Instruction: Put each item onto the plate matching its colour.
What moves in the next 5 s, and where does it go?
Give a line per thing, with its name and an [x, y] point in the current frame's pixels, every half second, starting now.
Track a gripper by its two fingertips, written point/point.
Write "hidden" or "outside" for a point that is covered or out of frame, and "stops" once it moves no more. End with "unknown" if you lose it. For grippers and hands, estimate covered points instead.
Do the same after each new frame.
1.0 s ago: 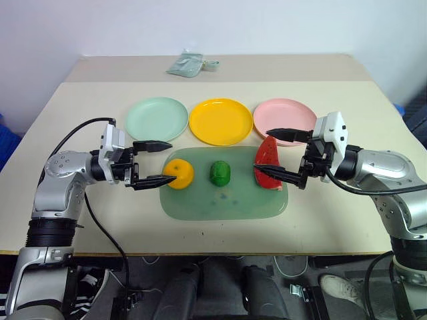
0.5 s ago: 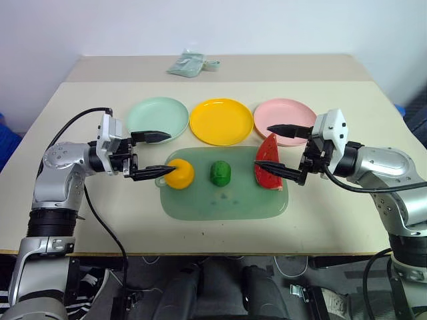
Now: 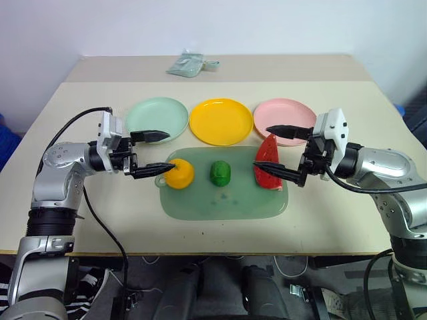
orange: [178, 173] [178, 173] [178, 173] [200, 105] [223, 119] [231, 128] stops
green lime: [220, 173] [220, 173] [220, 173] [220, 173] [220, 173] [221, 173] [223, 172] [223, 155] [161, 118] [142, 111] [141, 111]
left gripper: [170, 135]/[175, 165] [179, 148]/[184, 176] [180, 157]/[185, 182] [198, 93]/[211, 113] [225, 111]/[236, 125] [228, 104]/[242, 124] [225, 149]/[228, 174] [221, 144]/[223, 156] [162, 101]/[169, 105] [158, 106]/[165, 115] [172, 126]/[175, 146]
right gripper: [266, 129]/[252, 163] [262, 137]/[252, 171] [264, 143]/[255, 177] [277, 119]/[261, 151] [293, 107]/[270, 132] [292, 109]/[270, 135] [285, 118]/[266, 145] [284, 119]/[266, 146] [273, 120]/[258, 149] [271, 127]/[254, 153] [276, 137]/[257, 156]

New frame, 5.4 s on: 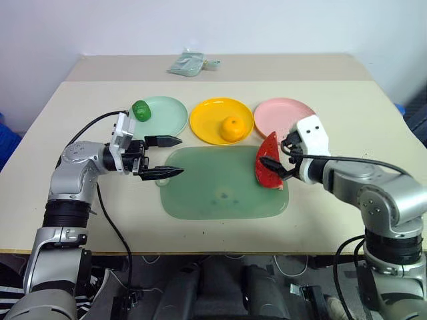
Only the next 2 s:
red watermelon slice: [268, 163] [269, 163] [286, 123] [282, 112] [284, 113]
left gripper: [183, 141]/[184, 170] [183, 143]/[185, 172] [186, 137]/[189, 166] [192, 127]/[200, 154] [186, 126]/[194, 155]
right gripper: [280, 144]/[259, 159] [272, 157]/[263, 163] [290, 121]/[282, 125] [287, 107]/[279, 112] [296, 85]/[275, 104]

